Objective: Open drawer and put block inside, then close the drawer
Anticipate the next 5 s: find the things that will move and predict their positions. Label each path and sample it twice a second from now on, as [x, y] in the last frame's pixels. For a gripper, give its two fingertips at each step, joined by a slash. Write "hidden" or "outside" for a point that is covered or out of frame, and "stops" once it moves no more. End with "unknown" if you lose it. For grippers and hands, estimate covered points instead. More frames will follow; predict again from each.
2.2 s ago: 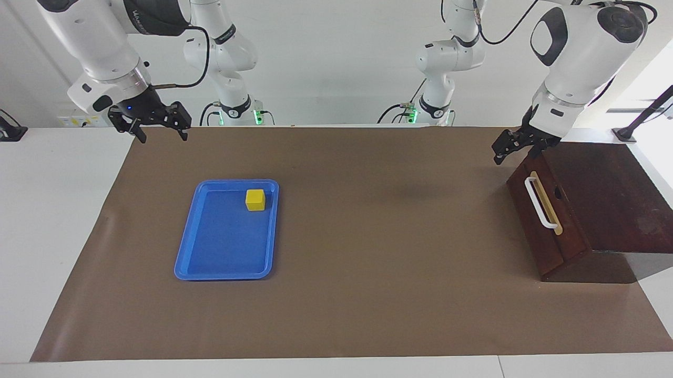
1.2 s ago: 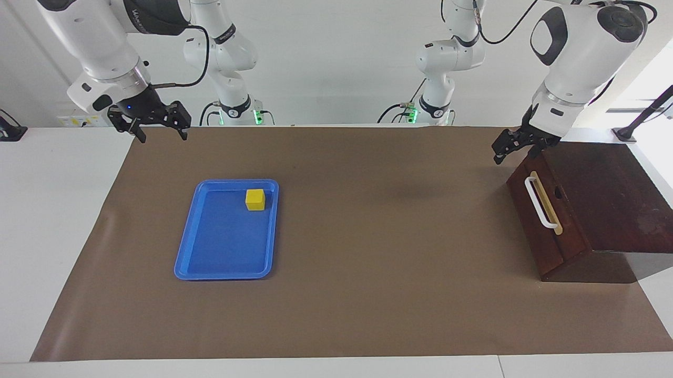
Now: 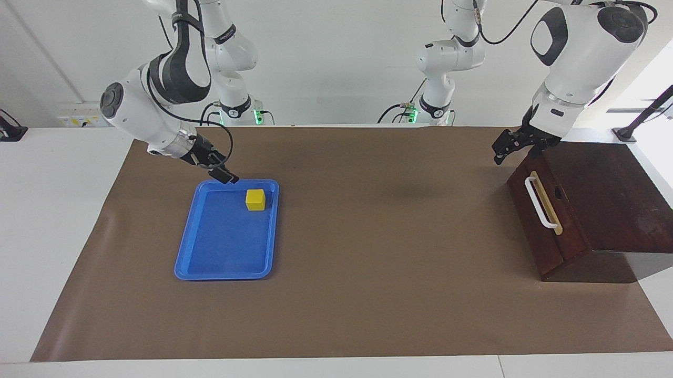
yellow block: [256, 200] [256, 200] [256, 200] [256, 200] [256, 200] [256, 200] [256, 200] [256, 198] [266, 193] [308, 178] [337, 174]
wooden drawer with white handle: [583, 207] [583, 207] [583, 207] [583, 207] [583, 207] [574, 207] [548, 207] [528, 207] stops
robot's left gripper: [499, 162]/[531, 156] [499, 162]/[531, 156] [522, 174]/[556, 166] [519, 211]/[555, 203] [517, 218]/[553, 212] [509, 219]/[543, 213] [461, 222]/[493, 216] [455, 219]/[486, 212] [459, 191]/[488, 179] [425, 190]/[434, 167] [386, 199]/[382, 175]
robot's right gripper: [226, 162]/[237, 181] [242, 176]/[244, 200] [245, 187]/[247, 212] [247, 187]/[250, 211] [249, 186]/[252, 209] [249, 185]/[253, 208] [251, 192]/[254, 205] [249, 195]/[252, 209] [257, 185]/[260, 200] [302, 168]/[306, 184] [335, 164]/[338, 180]

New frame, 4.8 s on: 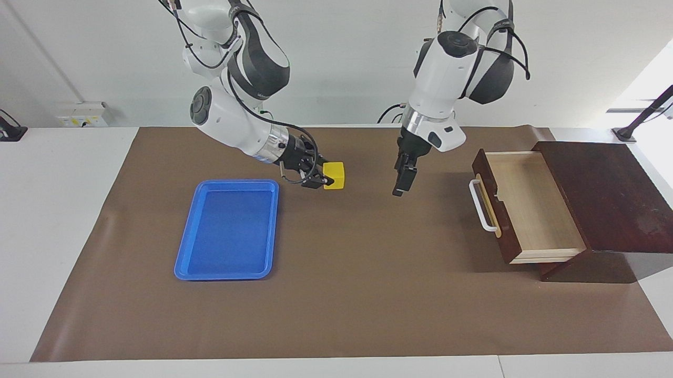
yellow block: [333, 175] [343, 172] [345, 171] [343, 172] [343, 172] [356, 175] [464, 182] [516, 191] [518, 197] stops
robot's left gripper: [398, 195]/[398, 171] [373, 199]/[366, 175] [357, 192]/[352, 168] [354, 190]/[350, 171] [351, 188]/[348, 174] [360, 190]/[356, 176] [474, 197]/[467, 181] [540, 202]/[529, 186] [525, 210]/[516, 195] [522, 201]/[510, 174] [484, 213]/[479, 186]
robot's right gripper: [328, 166]/[332, 182] [338, 162]/[341, 179] [340, 161]/[343, 178] [339, 162]/[342, 178] [339, 162]/[341, 179] [335, 155]/[339, 184] [309, 156]/[315, 184] [248, 151]/[268, 167] [183, 149]/[217, 150] [155, 148]/[194, 144] [152, 152]/[191, 148]

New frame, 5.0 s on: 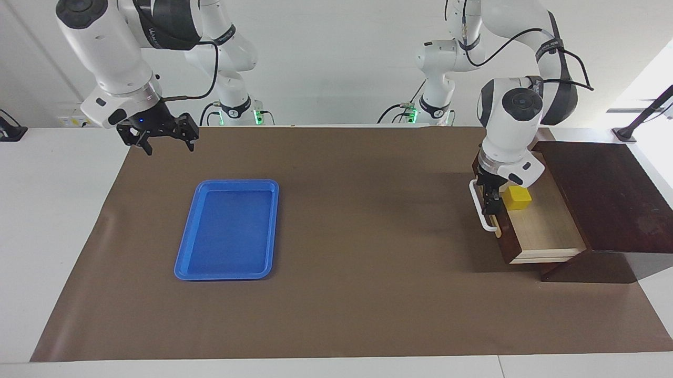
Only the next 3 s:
yellow block: [516, 197] [538, 195] hidden hidden hidden hidden hidden
wooden drawer with white handle: [528, 207] [552, 206] [581, 207] stops
robot's left gripper: [486, 213]/[480, 186] [520, 213]/[514, 186] [552, 212]/[546, 185] [543, 213]/[540, 187] [515, 180]/[532, 159] [499, 157]/[529, 148] [493, 147]/[526, 140]

